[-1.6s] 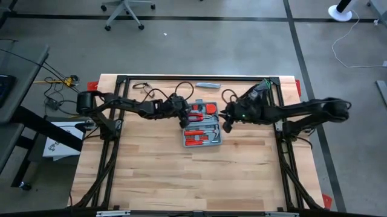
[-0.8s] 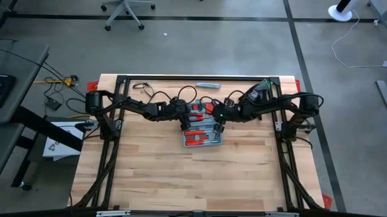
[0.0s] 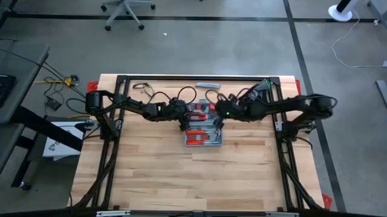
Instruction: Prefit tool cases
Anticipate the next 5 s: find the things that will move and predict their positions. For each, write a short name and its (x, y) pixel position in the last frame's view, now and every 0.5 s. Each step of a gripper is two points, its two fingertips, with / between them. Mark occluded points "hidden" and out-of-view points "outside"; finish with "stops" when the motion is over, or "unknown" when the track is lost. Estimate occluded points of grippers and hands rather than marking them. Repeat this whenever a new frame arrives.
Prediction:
red tape measure: (213, 107) (220, 110) (227, 113) (232, 115) (232, 115) (233, 114) (233, 115) (233, 115) (233, 114) (233, 112) (232, 110)
robot's right gripper: (215, 109)/(215, 109) (231, 94)/(231, 94) (236, 107)/(236, 107) (238, 105)/(238, 105) (241, 109)/(241, 109) (242, 118)/(242, 118) (244, 121)/(244, 121) (239, 119)/(241, 118) (239, 119)/(239, 118) (233, 116)/(233, 116) (231, 116)/(231, 116)

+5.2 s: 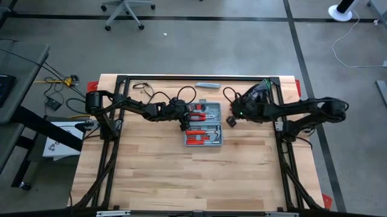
red tape measure: (233, 108) (233, 99) (233, 99) (234, 99) (223, 98) stops
robot's left gripper: (189, 111)/(192, 115) (189, 111)/(192, 115) (189, 111)/(192, 116) (189, 111)/(192, 116) (189, 111)/(192, 116) (192, 110)/(194, 115) (200, 110)/(200, 116) (193, 113)/(193, 118) (189, 106)/(189, 111) (189, 110)/(189, 114) (185, 113)/(185, 114)
robot's right gripper: (230, 109)/(230, 109) (234, 102)/(234, 102) (233, 97)/(233, 97) (234, 97)/(234, 97) (239, 109)/(239, 109) (229, 115)/(229, 115) (227, 119)/(227, 119) stops

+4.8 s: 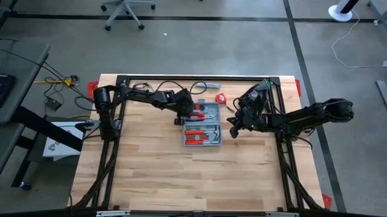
grey open tool case: (202, 124) (201, 123) (201, 122) (200, 122) (197, 122) (194, 120) stops
red-handled pliers: (200, 116) (198, 116) (198, 115) (197, 115) (194, 115) (190, 113) stops
robot's left gripper: (187, 112)/(186, 114) (187, 111)/(187, 111) (187, 109)/(187, 109) (186, 108)/(186, 111) (178, 114)/(178, 114) (177, 109)/(177, 109) (179, 107)/(179, 107) (171, 105)/(171, 105) (163, 105)/(163, 105) (163, 102)/(163, 104) (167, 102)/(169, 106)

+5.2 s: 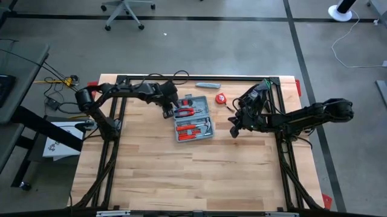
robot's left gripper: (171, 102)/(172, 106) (182, 105)/(183, 109) (181, 109)/(182, 113) (181, 110)/(181, 111) (182, 110)/(182, 110) (185, 110)/(185, 110) (181, 112)/(181, 112) (180, 111)/(180, 111) (180, 105)/(181, 108) (177, 106)/(177, 112) (176, 107)/(176, 108)
robot's right gripper: (228, 119)/(228, 119) (228, 118)/(228, 118) (228, 118)/(228, 118) (228, 118)/(228, 118) (228, 118)/(228, 118) (215, 109)/(215, 109) (198, 111)/(198, 111) (201, 110)/(201, 110) (200, 112)/(200, 112) stops

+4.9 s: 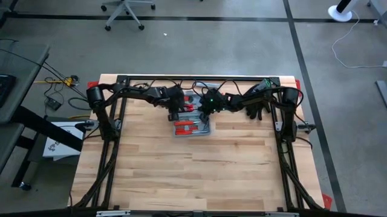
red-handled pliers: (188, 107) (190, 107) (191, 105) (182, 104) (162, 107) (151, 116) (149, 118) stops
robot's left gripper: (176, 108)/(176, 110) (179, 106)/(179, 107) (182, 101)/(182, 102) (172, 101)/(172, 102) (147, 104)/(148, 104) (140, 116)/(140, 116) (138, 114)/(140, 117) (137, 112)/(140, 116) (137, 112)/(140, 116) (174, 106)/(175, 110) (185, 115)/(186, 119)
robot's right gripper: (200, 113)/(200, 113) (200, 113)/(200, 113) (200, 113)/(200, 113) (203, 114)/(203, 114) (204, 113)/(204, 113) (204, 114)/(204, 114) (203, 115)/(203, 115) (211, 113)/(211, 113) (223, 120)/(223, 120) (217, 122)/(217, 122) (220, 120)/(220, 120)

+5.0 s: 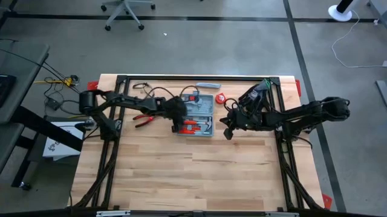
grey open tool case: (195, 115) (195, 115) (195, 115) (195, 114) (198, 114) (201, 113) (207, 114) (211, 114) (211, 115) (209, 116) (206, 117)
red tape measure: (221, 98) (221, 98) (221, 98) (222, 98) (225, 99) (229, 100) stops
robot's left gripper: (185, 115)/(186, 119) (188, 114)/(188, 118) (185, 117)/(185, 121) (184, 118)/(184, 123) (183, 118)/(182, 125) (184, 112)/(184, 117) (190, 113)/(189, 115) (192, 111)/(192, 111) (188, 105)/(188, 105) (183, 121)/(183, 121) (181, 134)/(181, 134)
robot's right gripper: (220, 120)/(220, 120) (216, 122)/(216, 122) (209, 125)/(209, 125) (209, 126)/(209, 126) (208, 127)/(208, 127) (208, 129)/(208, 129) (208, 132)/(208, 132) (208, 132)/(208, 132) (210, 133)/(210, 133) (210, 133)/(210, 133) (211, 128)/(211, 128)

